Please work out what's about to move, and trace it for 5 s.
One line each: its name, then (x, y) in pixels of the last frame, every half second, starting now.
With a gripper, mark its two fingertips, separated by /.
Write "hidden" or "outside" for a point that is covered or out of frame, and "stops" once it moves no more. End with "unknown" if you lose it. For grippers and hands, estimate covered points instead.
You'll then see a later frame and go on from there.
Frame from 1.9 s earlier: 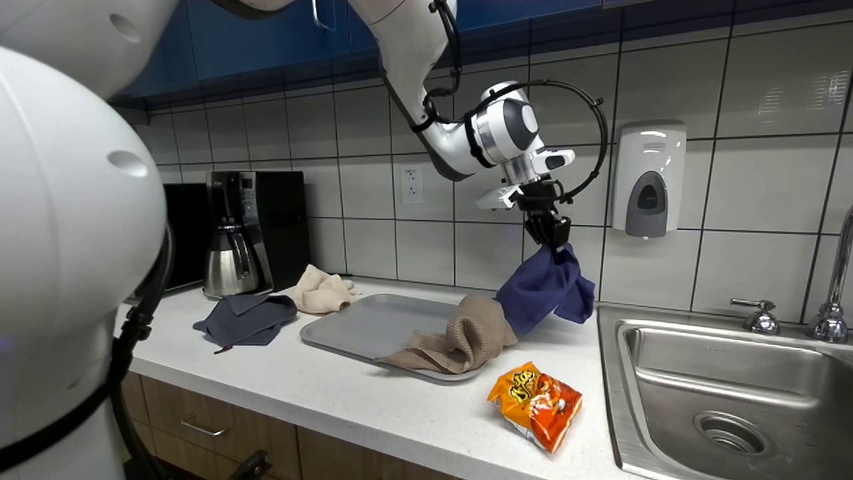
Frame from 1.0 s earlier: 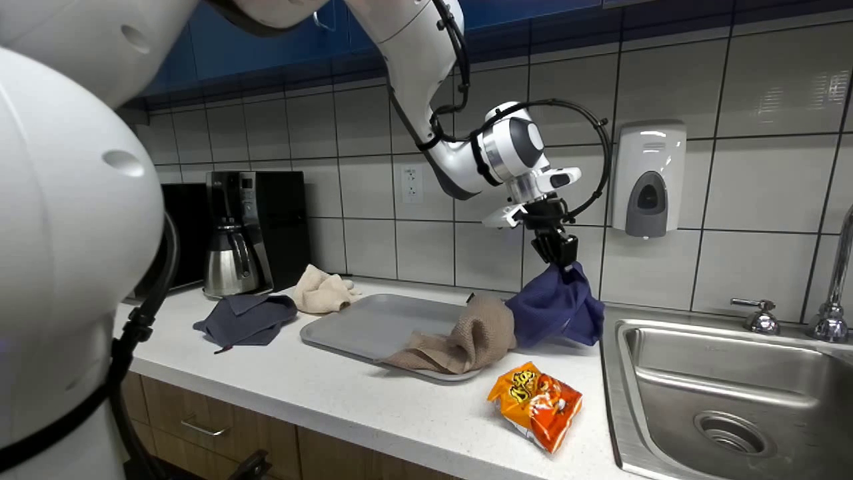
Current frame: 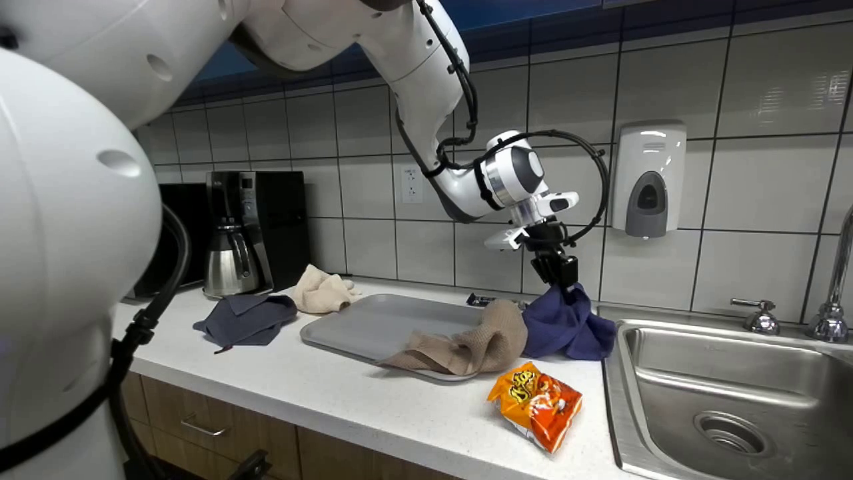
brown waffle towel: (471, 345) (470, 355) (462, 363) stops
gripper: (573, 303)/(566, 302) (575, 297)/(553, 294) (560, 289)/(535, 286) (539, 286)/(514, 283) (528, 291)/(503, 288) (521, 298)/(495, 293) (523, 313)/(496, 308) (532, 322)/(504, 316) (531, 321)/(503, 315) (534, 318)/(506, 312) (541, 324)/(513, 318)

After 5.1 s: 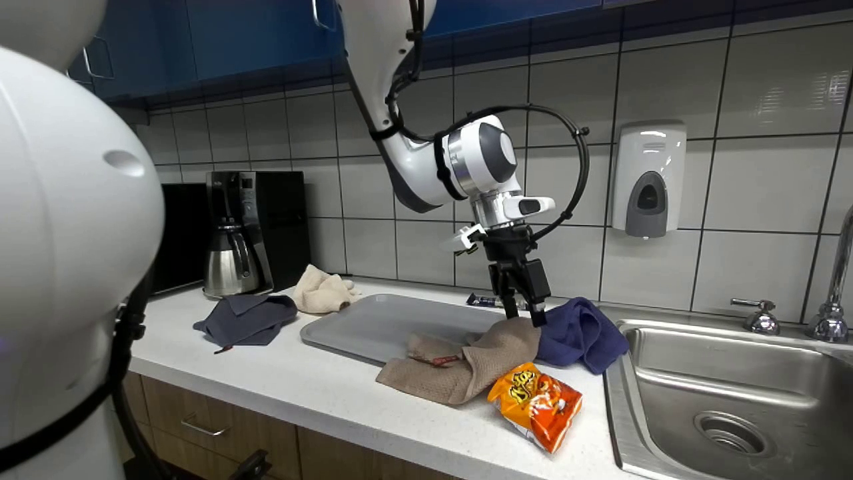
brown waffle towel: (462, 364) (461, 365) (461, 366) (460, 367) (460, 367) (461, 367) (461, 366) (460, 363) (457, 355) (444, 349) (421, 345)
gripper: (542, 326)/(514, 320) (544, 332)/(515, 327) (544, 334)/(515, 328) (542, 340)/(514, 334) (540, 350)/(512, 343) (534, 359)/(515, 353) (526, 359)/(524, 359) (521, 353)/(520, 352) (500, 332)/(498, 332) (475, 315)/(474, 315) (443, 311)/(442, 311)

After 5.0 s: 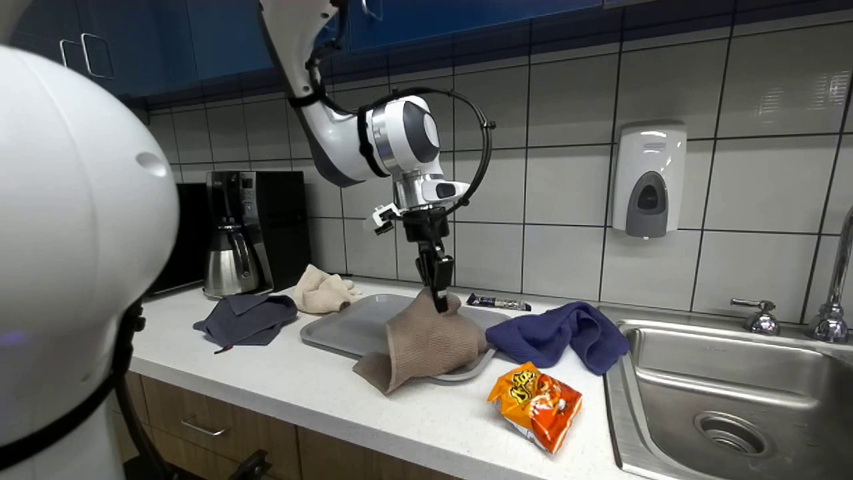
brown waffle towel: (421, 345) (403, 336) (386, 324) (374, 311) (363, 303) (354, 303) (341, 306) (333, 309) (325, 315) (315, 328) (309, 343)
gripper: (443, 311)/(442, 311) (419, 301)/(418, 301) (403, 289)/(402, 289) (389, 275)/(388, 275) (377, 260)/(377, 260) (365, 259)/(364, 259) (350, 268)/(349, 268) (336, 272)/(335, 272) (327, 279)/(327, 279) (322, 292)/(321, 292) (322, 305)/(321, 305)

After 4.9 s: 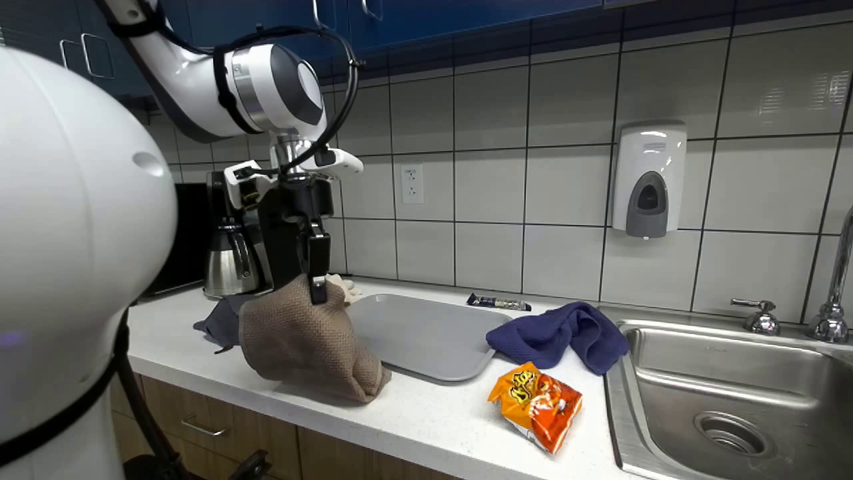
brown waffle towel: (308, 341) (313, 348) (318, 354) (322, 359) (325, 362) (327, 365) (327, 369) stops
gripper: (321, 302)/(320, 302) (326, 314)/(325, 314) (342, 323)/(341, 322) (351, 329)/(350, 329) (361, 332)/(360, 332) (365, 333)/(364, 333) (366, 332)/(361, 331) (371, 323)/(357, 321) (373, 318)/(357, 316) (372, 305)/(356, 304) (368, 288)/(350, 287)

